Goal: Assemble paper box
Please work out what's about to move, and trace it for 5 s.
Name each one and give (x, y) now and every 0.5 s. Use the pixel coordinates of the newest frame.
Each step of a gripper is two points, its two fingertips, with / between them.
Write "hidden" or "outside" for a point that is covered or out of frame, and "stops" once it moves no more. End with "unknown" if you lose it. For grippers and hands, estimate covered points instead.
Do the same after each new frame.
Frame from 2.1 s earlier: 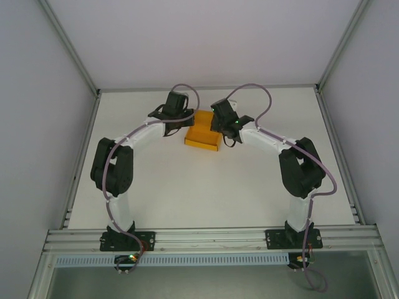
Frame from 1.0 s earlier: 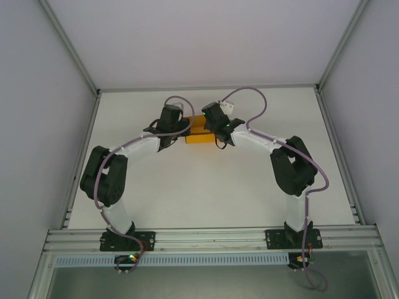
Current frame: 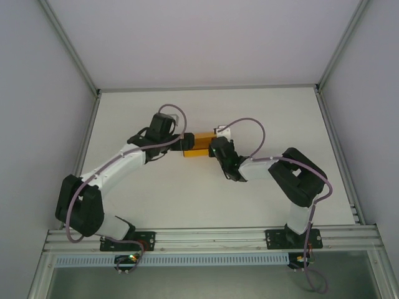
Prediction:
orange paper box: (199, 145) (196, 145) (195, 141) (194, 137) (184, 126) (187, 118) (190, 113) (192, 111) (199, 127) (207, 145) (214, 153)
robot's left gripper: (170, 138)/(191, 138) (168, 139)/(182, 131) (178, 142)/(184, 137) (182, 138)/(186, 135) (175, 137)/(177, 135) (172, 137)/(175, 133) (170, 124)/(175, 120) (176, 113)/(180, 109) (188, 115)/(193, 112) (200, 128)/(205, 128) (208, 136)/(215, 138)
robot's right gripper: (215, 138)/(216, 138) (211, 146)/(213, 146) (207, 154)/(218, 150) (207, 149)/(227, 143) (201, 132)/(216, 136) (203, 125)/(220, 127) (197, 80)/(213, 79) (190, 104)/(200, 106) (193, 129)/(200, 135) (207, 139)/(217, 146) (234, 141)/(251, 149)

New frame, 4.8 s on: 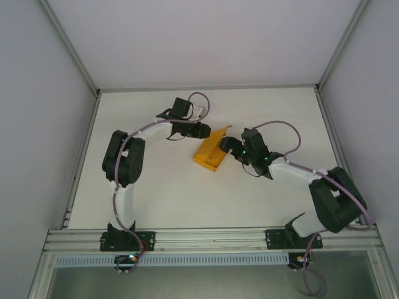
orange paper box: (212, 149) (216, 158) (217, 162) (211, 161) (207, 159) (206, 158) (204, 157) (205, 154) (217, 146) (229, 140) (237, 139)
robot's left gripper: (205, 132)/(212, 132) (210, 139)/(217, 142) (213, 141)/(219, 146) (209, 138)/(217, 143) (176, 129)/(195, 129) (191, 152)/(199, 149) (189, 148)/(192, 146) (189, 147)/(191, 145) (180, 125)/(195, 129) (218, 121)/(221, 146) (215, 123)/(216, 148)
robot's right gripper: (222, 142)/(235, 150) (240, 134)/(260, 135) (226, 140)/(237, 139) (224, 151)/(228, 151) (223, 156)/(227, 157) (223, 155)/(228, 157) (222, 149)/(234, 154) (208, 147)/(214, 151) (215, 139)/(218, 143) (236, 133)/(239, 140) (247, 132)/(250, 140)

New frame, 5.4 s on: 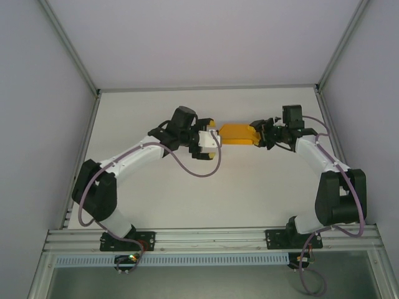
orange paper box: (239, 135) (232, 136) (227, 138) (214, 146) (206, 150) stops
robot's left gripper: (216, 127)/(216, 151) (220, 130)/(220, 146) (217, 133)/(218, 142) (202, 140)/(202, 148) (200, 147)/(200, 154) (200, 145)/(201, 153) (201, 145)/(202, 153) (201, 145)/(202, 153) (200, 143)/(202, 152) (198, 133)/(204, 151) (179, 131)/(185, 139)
robot's right gripper: (247, 128)/(249, 136) (238, 130)/(240, 138) (235, 127)/(238, 145) (254, 119)/(271, 123) (222, 133)/(233, 129) (223, 136)/(227, 135) (224, 139)/(227, 138) (225, 139)/(225, 139) stops

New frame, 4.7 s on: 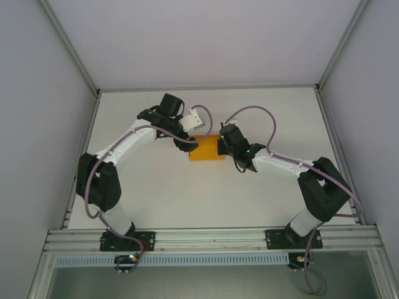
robot's left gripper: (189, 128)/(197, 143) (181, 134)/(185, 140) (186, 138)/(186, 138) (190, 136)/(190, 136) (189, 139)/(190, 139) (189, 142)/(189, 142) stops
robot's right gripper: (223, 139)/(223, 139) (222, 140)/(222, 140) (221, 140)/(221, 140) (224, 142)/(224, 142) (224, 144)/(224, 144) (224, 144)/(224, 144) (225, 145)/(225, 145) (225, 145)/(225, 145) (225, 145)/(225, 145) (224, 146)/(225, 146) (221, 143)/(235, 142)

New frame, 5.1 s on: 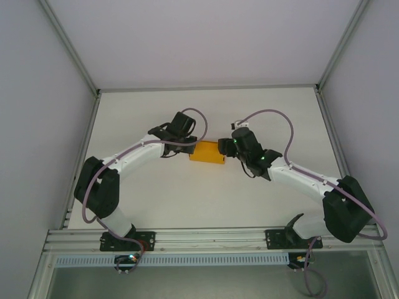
orange paper box: (208, 152) (208, 152) (209, 152) (209, 152) (209, 152) (211, 150) (213, 150) (213, 151) (213, 150) (214, 147) (213, 145)
robot's left gripper: (191, 145)/(191, 145) (190, 144)/(191, 145) (182, 148)/(200, 155) (178, 139)/(195, 137) (189, 150)/(196, 147) (195, 145)/(195, 145) (198, 142)/(198, 142) (198, 142)/(199, 142) (199, 141)/(199, 141) (196, 141)/(200, 141) (156, 134)/(174, 131)
robot's right gripper: (221, 140)/(235, 139) (222, 140)/(230, 140) (223, 145)/(229, 146) (223, 144)/(228, 146) (224, 145)/(228, 146) (227, 144)/(228, 144) (224, 142)/(241, 141) (215, 152)/(221, 132) (211, 157)/(213, 141) (212, 155)/(213, 146) (212, 146)/(213, 136)

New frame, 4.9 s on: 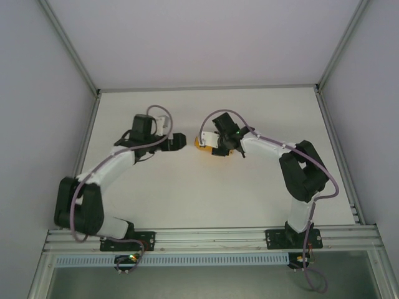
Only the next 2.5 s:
robot's left gripper: (169, 140)/(186, 139) (137, 146)/(156, 139) (139, 146)/(157, 139) (117, 141)/(138, 133) (114, 145)/(135, 141) (116, 143)/(137, 140)
robot's right gripper: (213, 149)/(214, 139) (207, 147)/(207, 134) (211, 159)/(210, 139) (231, 133)/(250, 117) (262, 142)/(284, 139) (265, 137)/(286, 136)

